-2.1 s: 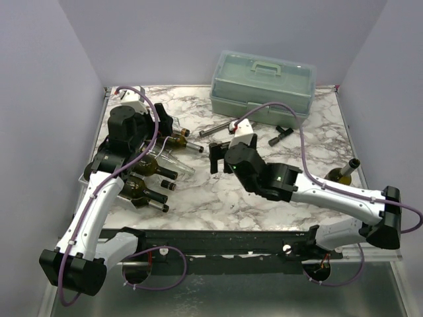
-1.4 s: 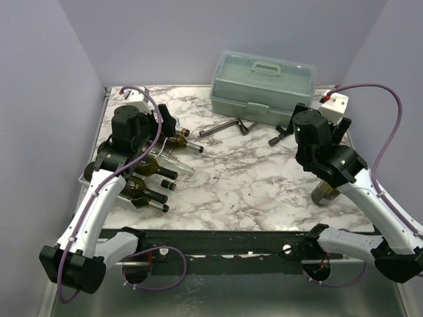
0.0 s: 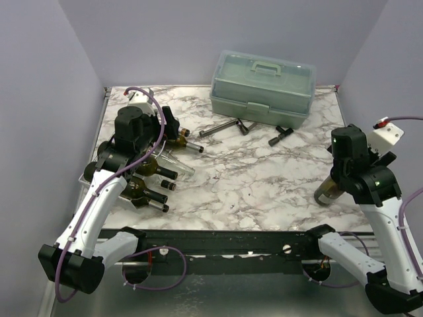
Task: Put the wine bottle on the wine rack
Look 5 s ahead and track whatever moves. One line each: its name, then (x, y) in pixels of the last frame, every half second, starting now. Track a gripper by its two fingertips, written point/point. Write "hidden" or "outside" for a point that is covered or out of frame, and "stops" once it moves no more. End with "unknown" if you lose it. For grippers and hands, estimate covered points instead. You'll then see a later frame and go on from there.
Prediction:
green wine bottle: (336, 181) (336, 181) (336, 181) (333, 179) (311, 170) (265, 166) (241, 180) (235, 190) (237, 194) (239, 198) (240, 201)
robot's right gripper: (346, 143)/(370, 162) (350, 147)/(374, 165) (343, 154)/(364, 170) (349, 159)/(358, 165) (328, 149)/(335, 154) (297, 151)/(301, 156) (277, 168)/(279, 173) (270, 181)/(271, 187) stops

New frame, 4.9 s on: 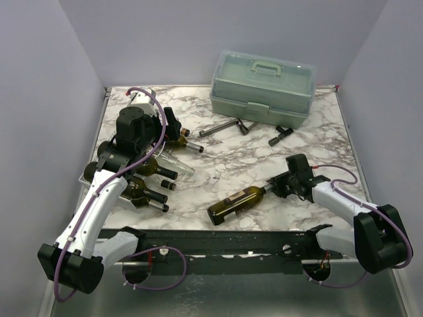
green wine bottle: (241, 201) (239, 199) (230, 183) (227, 180) (229, 182) (231, 182) (230, 181) (224, 185) (219, 190) (219, 193) (219, 193)
robot's left gripper: (156, 123)/(180, 123) (156, 123)/(180, 124) (206, 145)/(224, 157) (220, 171)/(234, 191) (223, 170)/(236, 189) (226, 170)/(237, 188) (223, 170)/(232, 188) (220, 175)/(226, 195) (225, 179)/(228, 199) (226, 183)/(228, 204) (225, 184)/(227, 205)
robot's right gripper: (269, 183)/(272, 188) (265, 172)/(268, 177) (258, 164)/(260, 170) (260, 163)/(262, 168) (260, 165)/(262, 171) (262, 168)/(264, 174) (264, 170)/(279, 183) (258, 179)/(275, 185) (251, 194)/(262, 198) (248, 197)/(257, 201) (247, 200)/(253, 203)

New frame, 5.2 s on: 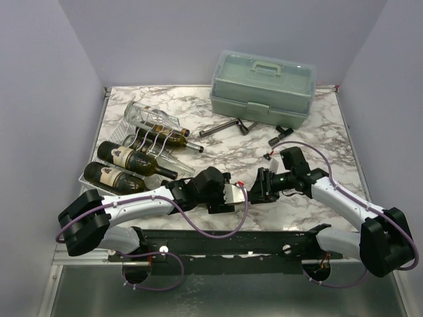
green wine bottle: (219, 193) (219, 193) (222, 192) (222, 189) (220, 178) (208, 156) (182, 143) (155, 131) (151, 137) (150, 139) (149, 140)
robot's left gripper: (225, 185)/(227, 205) (225, 183)/(227, 204) (224, 167)/(233, 193) (202, 121)/(226, 140) (183, 102)/(211, 114) (179, 107)/(206, 120) (172, 105)/(200, 116) (166, 104)/(195, 115) stops
robot's right gripper: (245, 200)/(250, 202) (246, 198)/(249, 199) (247, 197)/(250, 198) (246, 191)/(248, 193) (247, 182)/(249, 184) (235, 160)/(236, 163) (199, 152)/(200, 154) (179, 141)/(180, 144) (171, 146)/(172, 149) (169, 149)/(171, 152) (167, 149)/(168, 152)

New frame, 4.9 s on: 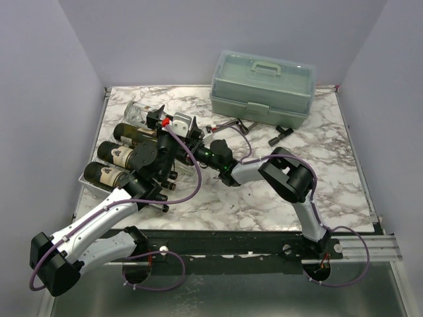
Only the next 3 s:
robot's left gripper: (166, 105)/(194, 116) (166, 105)/(194, 116) (166, 105)/(194, 116) (166, 105)/(194, 116) (166, 106)/(194, 116) (165, 106)/(194, 116) (151, 111)/(182, 117)
robot's right gripper: (167, 149)/(168, 152) (166, 151)/(167, 154) (165, 147)/(170, 156) (169, 154)/(177, 164) (190, 158)/(202, 166) (238, 146)/(255, 149) (279, 136)/(297, 135)

